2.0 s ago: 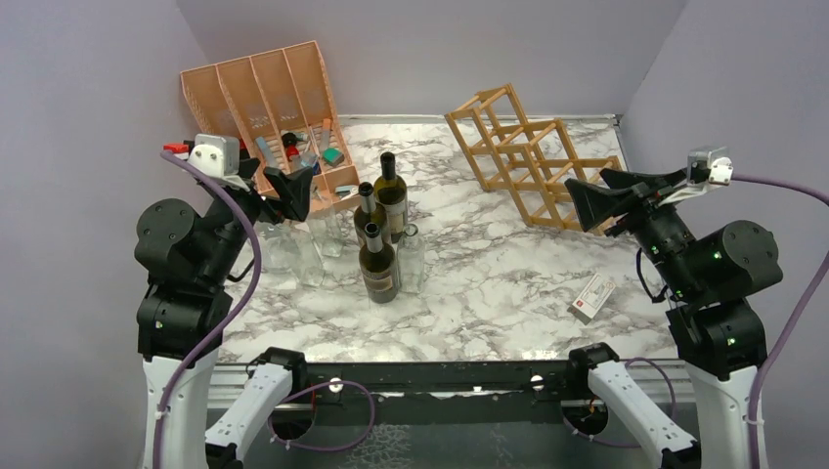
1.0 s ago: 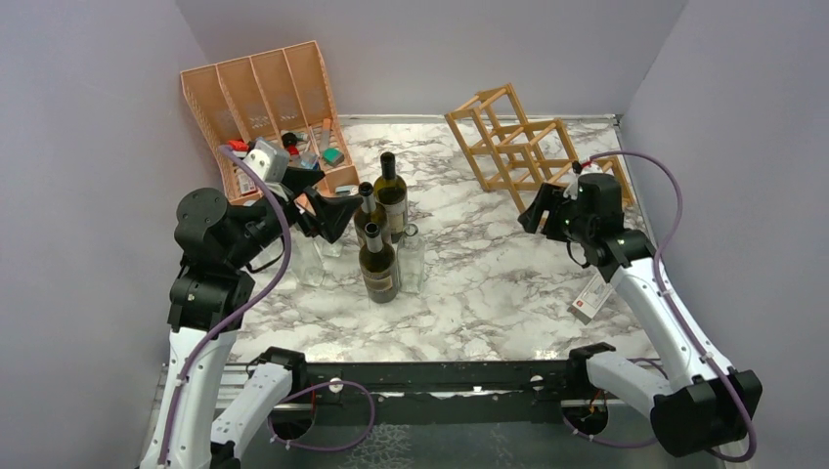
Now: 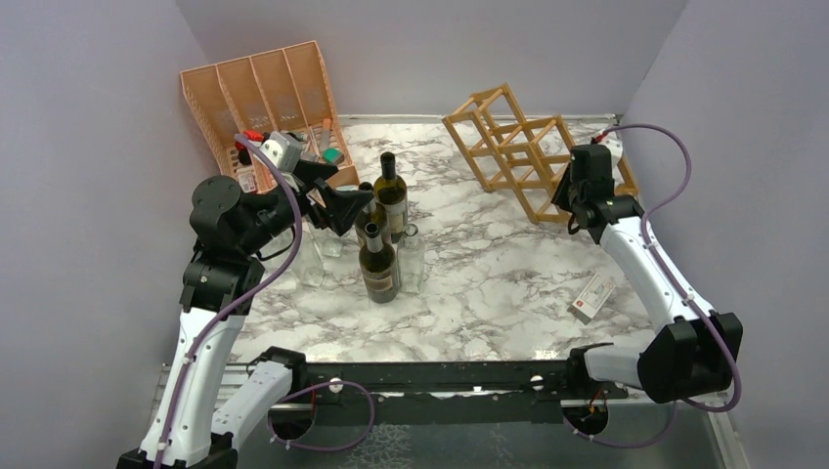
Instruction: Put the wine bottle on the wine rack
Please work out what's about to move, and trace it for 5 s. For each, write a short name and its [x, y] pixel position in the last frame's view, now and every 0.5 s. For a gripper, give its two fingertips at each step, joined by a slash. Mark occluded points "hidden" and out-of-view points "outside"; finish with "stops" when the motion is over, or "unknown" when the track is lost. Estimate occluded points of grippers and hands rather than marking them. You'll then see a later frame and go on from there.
clear glass bottle: [412, 262] [412, 262] [412, 262] [412, 262] [412, 262] [435, 247] [469, 237] [489, 232] [495, 227] [501, 227] [503, 230]
robot's left gripper: [339, 167]/[372, 191] [339, 166]/[372, 191] [336, 164]/[371, 187] [337, 164]/[371, 186] [341, 164]/[374, 187] [363, 157]/[391, 181] [450, 189]/[472, 225] [476, 220]/[497, 256] [478, 219]/[497, 251] [482, 230]/[494, 252] [485, 217]/[490, 243]
robot's right gripper: [563, 194]/[577, 199] [517, 197]/[537, 198] [435, 236]/[449, 216] [406, 246]/[416, 223] [401, 235]/[404, 224] [428, 220]/[434, 210] [488, 197]/[499, 193] [510, 190]/[521, 189] [515, 192]/[526, 191] [518, 196]/[529, 196] [541, 208]/[568, 207]

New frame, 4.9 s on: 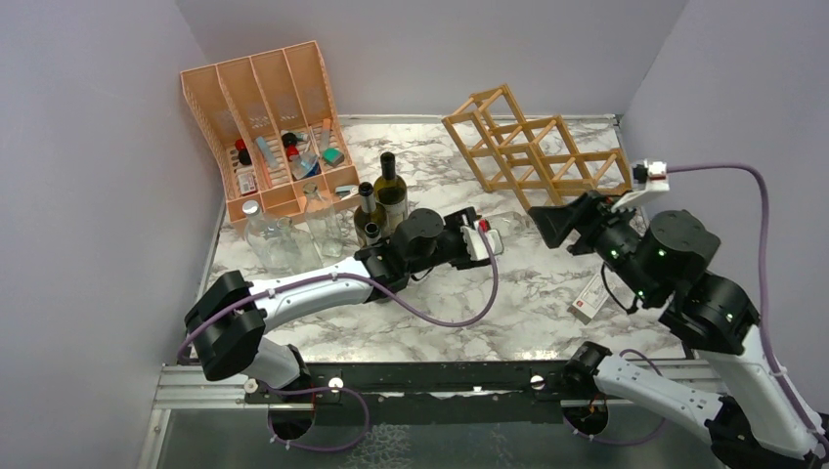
clear glass bottle: [505, 231] [493, 227] [489, 221] [491, 216] [504, 209] [518, 213] [531, 216] [536, 212] [541, 208] [546, 203] [548, 199]
robot's left gripper: [483, 219]/[491, 244] [496, 207]/[492, 230] [498, 207]/[489, 226] [497, 202]/[486, 228] [472, 176]/[481, 220] [405, 168]/[445, 201] [397, 178]/[437, 210] [399, 177]/[438, 211] [403, 175]/[442, 210] [399, 168]/[439, 204] [400, 168]/[439, 205]
robot's right gripper: [532, 206]/[559, 206] [519, 225]/[548, 220] [491, 253]/[518, 245] [491, 249]/[512, 243] [513, 232]/[537, 231] [513, 257]/[537, 257] [521, 253]/[544, 255] [527, 246]/[550, 252] [528, 236]/[548, 244] [533, 224]/[554, 232] [536, 216]/[557, 222]

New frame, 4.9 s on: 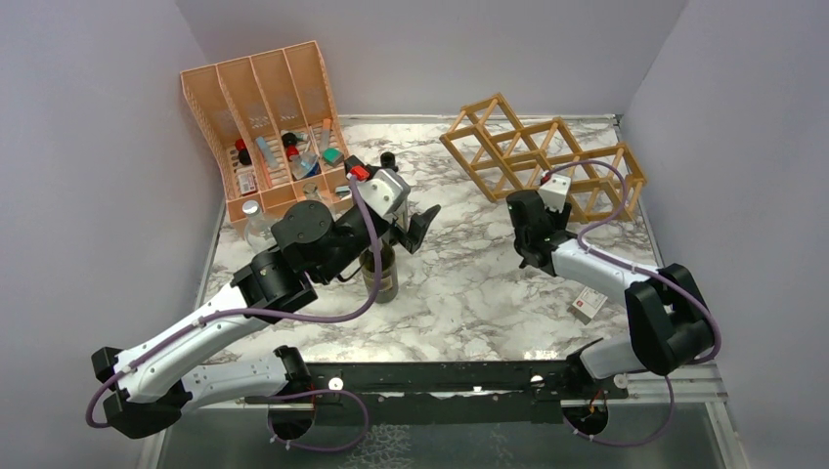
clear glass bottle: [548, 200] [551, 194] [552, 192] [553, 190] stops
robot's left gripper: [399, 169]/[439, 205] [400, 168]/[440, 205] [401, 170]/[440, 206] [400, 170]/[439, 206] [400, 170]/[440, 207] [400, 171]/[439, 207] [397, 170]/[436, 206] [397, 170]/[436, 206] [399, 170]/[438, 207] [382, 164]/[425, 196] [325, 166]/[376, 184]
robot's right gripper: [535, 217]/[556, 223] [542, 214]/[563, 218] [541, 206]/[562, 209] [548, 203]/[569, 208] [542, 200]/[568, 205] [536, 193]/[568, 202] [536, 224]/[560, 232] [539, 234]/[549, 237] [538, 221]/[557, 226] [525, 204]/[549, 210] [475, 209]/[491, 203]

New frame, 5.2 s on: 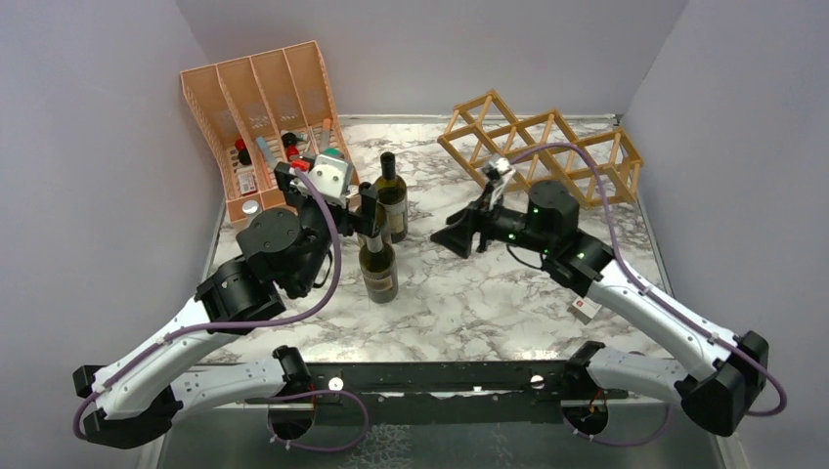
dark green wine bottle: [378, 268] [378, 268] [378, 268] [398, 273] [427, 264] [455, 250] [477, 242] [490, 244] [501, 247] [504, 231] [491, 224]
robot's left gripper: [322, 168]/[374, 185] [294, 167]/[348, 181] [302, 168]/[355, 184] [317, 175]/[367, 196] [381, 211]/[418, 241] [438, 245]/[463, 278] [458, 244]/[479, 276] [472, 242]/[486, 276] [484, 217]/[488, 249] [497, 192]/[494, 216] [493, 191]/[488, 211]
robot's right gripper: [432, 234]/[446, 219] [381, 243]/[390, 220] [363, 250]/[364, 234] [375, 249]/[376, 238] [439, 214]/[448, 207] [478, 197]/[489, 195] [490, 200]/[500, 196] [494, 215]/[516, 206] [522, 230]/[551, 220] [525, 262]/[558, 254] [506, 283]/[529, 276]

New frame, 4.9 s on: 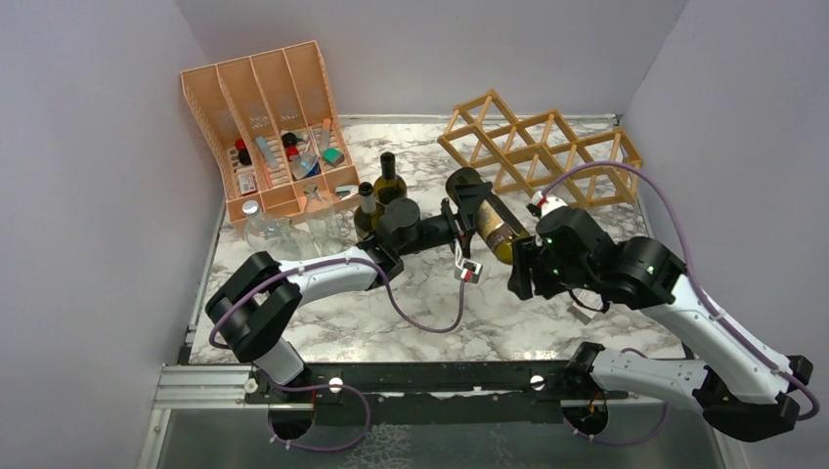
dark green wine bottle: [492, 223] [486, 229] [486, 233] [521, 209] [520, 213] [492, 227] [497, 224] [495, 220] [493, 211] [491, 199] [492, 186]
robot's left gripper: [493, 186]/[488, 207] [491, 195]/[485, 215] [490, 195]/[485, 216] [489, 182]/[489, 210] [445, 108]/[479, 149] [433, 115]/[473, 148] [408, 144]/[448, 174] [385, 147]/[427, 175] [378, 143]/[422, 170] [393, 137]/[436, 166] [398, 139]/[440, 168]
robot's right gripper: [511, 284]/[536, 277] [500, 284]/[518, 279] [502, 288]/[513, 285] [528, 259]/[540, 258] [520, 263]/[532, 263] [491, 275]/[502, 275] [489, 271]/[499, 272] [484, 264]/[494, 267] [476, 249]/[486, 253] [472, 232]/[481, 237] [471, 222]/[480, 227]

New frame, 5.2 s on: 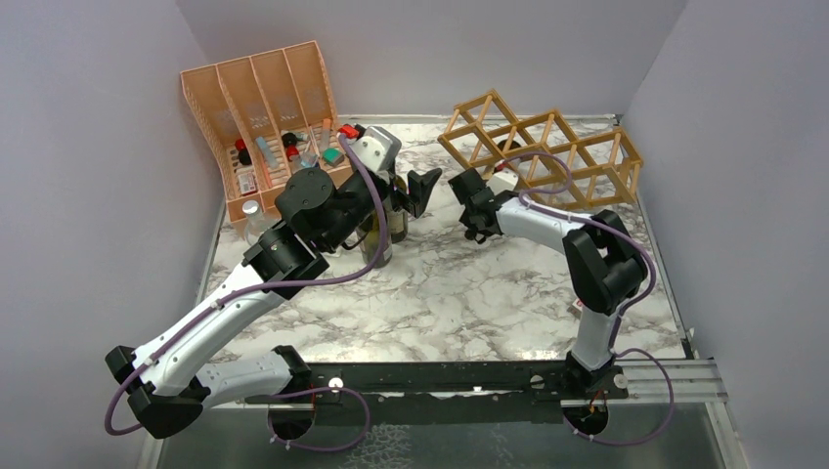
robot's left gripper: [398, 139]/[440, 169] [399, 139]/[441, 169] [399, 139]/[441, 169] [399, 139]/[441, 169] [399, 139]/[441, 170] [400, 139]/[441, 170] [400, 139]/[441, 170] [393, 139]/[436, 167] [360, 140]/[407, 161] [312, 146]/[363, 152] [297, 148]/[349, 148]
robot's right gripper: [473, 218]/[482, 223] [477, 214]/[486, 218] [481, 201]/[496, 209] [480, 196]/[503, 207] [478, 202]/[500, 210] [483, 208]/[492, 211] [476, 198]/[496, 207] [472, 185]/[496, 192] [421, 211]/[442, 203] [359, 204]/[380, 191] [357, 199]/[367, 193]

